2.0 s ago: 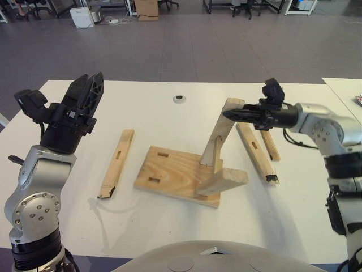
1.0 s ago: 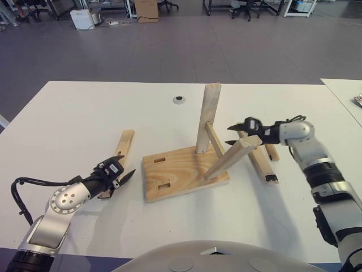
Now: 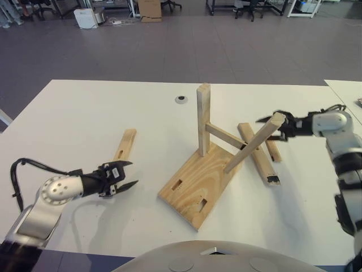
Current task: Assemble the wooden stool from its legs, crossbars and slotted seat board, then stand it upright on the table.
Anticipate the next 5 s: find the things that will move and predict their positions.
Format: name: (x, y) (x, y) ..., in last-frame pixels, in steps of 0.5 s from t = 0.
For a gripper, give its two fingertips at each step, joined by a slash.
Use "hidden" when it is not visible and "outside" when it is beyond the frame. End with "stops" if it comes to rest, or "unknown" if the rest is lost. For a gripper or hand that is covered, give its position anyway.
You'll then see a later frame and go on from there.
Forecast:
slotted wooden seat board with two legs: (209, 165) (207, 165) (195, 155) stops
short wooden crossbar: (270, 144) (270, 144) (269, 144) (267, 144) (266, 140) (205, 6) (192, 21) (180, 36) (176, 41) (152, 69) (96, 134)
left gripper: (133, 163)/(139, 181) (160, 168)/(162, 187) (161, 170)/(167, 188) (145, 160)/(156, 174) (119, 135)/(136, 138) (154, 0)/(169, 0) (153, 0)/(166, 0) (152, 0)/(164, 0) (152, 1)/(164, 0) (133, 34)/(142, 31) (83, 109)/(88, 107)
right gripper: (259, 138)/(255, 121) (233, 184)/(234, 169) (229, 151)/(237, 142) (259, 144)/(271, 141) (262, 142)/(271, 141) (200, 19)/(215, 7) (188, 34)/(202, 21) (177, 48)/(189, 35) (174, 48)/(188, 32) (173, 45)/(191, 24) outside

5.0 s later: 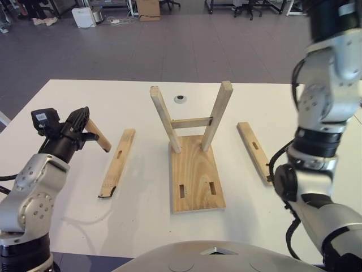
wooden leg with slot: (117, 163) (117, 163) (115, 164) (115, 164) (117, 169) (117, 169) (117, 170) (117, 174) (100, 113) (162, 56) (194, 52)
short wooden crossbar: (96, 134) (105, 145) (106, 144) (108, 144) (109, 149) (107, 149) (107, 150) (107, 154) (71, 95) (135, 19) (162, 11)
left gripper: (83, 109)/(88, 107) (92, 122)/(97, 121) (92, 122)/(98, 120) (98, 121)/(103, 120) (97, 130)/(103, 129) (95, 134)/(109, 132) (97, 147)/(120, 145) (107, 171)/(126, 172) (90, 116)/(108, 116) (149, 52)/(169, 61) (177, 49)/(198, 61)
right gripper: outside (343, 0)/(359, 0) (338, 0)/(355, 0) (333, 0)/(352, 0) (328, 0)/(351, 0) (330, 0)/(354, 0) (331, 0)/(357, 0) (331, 0)/(360, 0) (319, 0)/(340, 0) (272, 0)/(296, 0) (247, 0)/(268, 0)

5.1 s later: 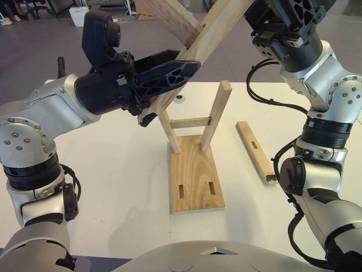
slotted wooden seat board with two legs: (195, 155) (195, 155) (195, 155) (195, 155) (195, 155) (190, 152) (185, 151) stops
wooden leg with slot: (198, 54) (184, 62) (238, 116) (234, 134) (230, 152) (227, 161) (222, 161) stops
wooden leg with slot: (257, 152) (257, 152) (257, 152) (257, 152) (257, 152) (257, 152) (257, 152) (257, 152) (255, 152) (254, 126) (247, 27)
short wooden crossbar: (164, 12) (133, 26) (188, 126) (189, 143) (191, 160) (189, 167) (185, 168) stops
left gripper: (180, 52)/(201, 64) (167, 69)/(185, 80) (144, 164)/(153, 169) (141, 165)/(151, 169) (139, 165)/(149, 169) (142, 169)/(151, 173) (148, 171)/(157, 175) (149, 173)/(160, 177) (150, 176)/(161, 180) (137, 154)/(150, 158) (89, 44)/(106, 50)
right gripper: (243, 0)/(263, 0) (214, 0)/(223, 0) (244, 98)/(235, 83) (237, 121)/(230, 105) (229, 143)/(225, 127) (227, 162)/(223, 143) (223, 162)/(218, 144) (226, 160)/(231, 143) (241, 155)/(251, 143) (251, 140)/(264, 134) (242, 47)/(256, 40)

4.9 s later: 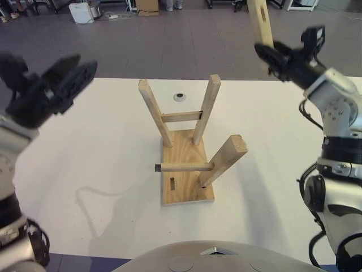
wooden leg with slot: (261, 25) (191, 36) (177, 43) (155, 77) (128, 131) (122, 163) (133, 170) (139, 171) (142, 168) (145, 164) (152, 159)
short wooden crossbar: (184, 167) (184, 167) (184, 167) (184, 166) (184, 166) (185, 166) (189, 165) (190, 165) stops
left gripper: (80, 56)/(97, 62) (127, 0)/(141, 0) (122, 0)/(137, 0) (120, 39)/(132, 44) (119, 105)/(126, 118) (122, 142)/(124, 162) (130, 150)/(130, 170) (137, 152)/(136, 172) (142, 149)/(140, 168) (147, 146)/(146, 164) (156, 141)/(156, 158)
right gripper: (255, 45)/(270, 41) (191, 55)/(201, 39) (194, 77)/(201, 58) (213, 94)/(220, 80) (244, 108)/(253, 103) (253, 115)/(263, 113) (248, 112)/(258, 109) (239, 128)/(248, 123) (226, 157)/(235, 148) (216, 180)/(225, 169) (215, 179)/(224, 168)

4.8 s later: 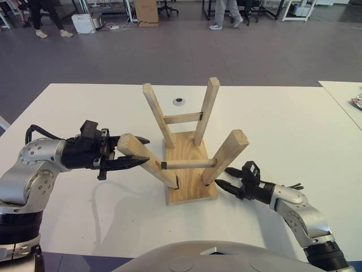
slotted wooden seat board with two legs: (187, 149) (188, 146) (185, 144) (184, 144) (182, 144) (184, 136) (190, 124) (193, 125) (192, 125) (191, 123) (192, 121)
wooden leg with slot: (226, 156) (229, 152) (228, 147) (227, 148) (225, 148) (231, 129) (242, 100) (244, 101) (243, 101) (241, 100) (243, 97)
wooden leg with slot: (148, 160) (158, 157) (161, 163) (159, 163) (157, 163) (185, 151) (231, 132) (235, 132) (234, 133) (232, 131) (234, 129)
short wooden crossbar: (189, 164) (193, 159) (195, 159) (193, 159) (191, 159) (207, 142) (234, 116) (237, 116) (237, 117) (235, 114) (237, 112)
left gripper: (150, 142)/(150, 159) (164, 139)/(166, 156) (166, 146)/(169, 167) (162, 162)/(169, 181) (157, 178)/(169, 195) (152, 185)/(167, 199) (150, 179)/(165, 192) (152, 173)/(166, 187) (162, 174)/(177, 188) (164, 176)/(180, 189) (115, 113)/(133, 122)
right gripper: (214, 180)/(223, 169) (216, 178)/(226, 166) (218, 176)/(227, 165) (214, 173)/(225, 162) (210, 169)/(222, 160) (225, 139)/(241, 131) (239, 101)/(258, 90) (219, 114)/(231, 96) (229, 72)/(232, 49) (212, 105)/(218, 81) (287, 65)/(291, 57)

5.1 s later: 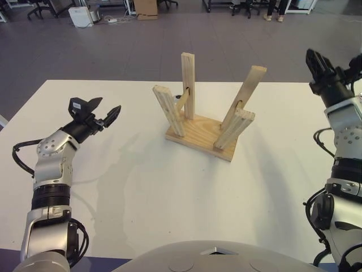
slotted wooden seat board with two legs: (192, 121) (188, 121) (167, 133) (167, 133) (166, 134) (168, 131) (173, 129) (176, 138) (180, 146) (183, 152) (185, 147)
wooden leg with slot: (244, 97) (239, 96) (210, 99) (208, 100) (208, 100) (212, 104) (215, 117) (216, 129) (216, 141) (217, 150) (216, 146)
wooden leg with slot: (235, 129) (232, 129) (223, 134) (222, 134) (221, 134) (221, 129) (225, 104) (225, 111) (225, 117) (225, 121) (225, 116)
short wooden crossbar: (237, 112) (234, 112) (212, 118) (210, 119) (210, 119) (213, 118) (218, 112) (219, 119) (220, 126) (220, 130) (220, 125)
left gripper: (102, 97)/(121, 105) (149, 122)/(152, 124) (152, 150)/(154, 152) (144, 161)/(146, 162) (143, 163)/(145, 164) (142, 156)/(144, 158) (139, 150)/(141, 153) (139, 152)/(143, 162) (139, 155)/(145, 170) (142, 157)/(149, 175) (154, 157)/(162, 169)
right gripper: (307, 52)/(311, 49) (233, 141)/(238, 127) (217, 123)/(218, 120) (221, 145)/(223, 144) (220, 153)/(222, 151) (222, 156)/(224, 153) (234, 157)/(235, 152) (234, 167)/(236, 155) (234, 177)/(237, 159) (232, 183)/(237, 161) (225, 176)/(233, 163)

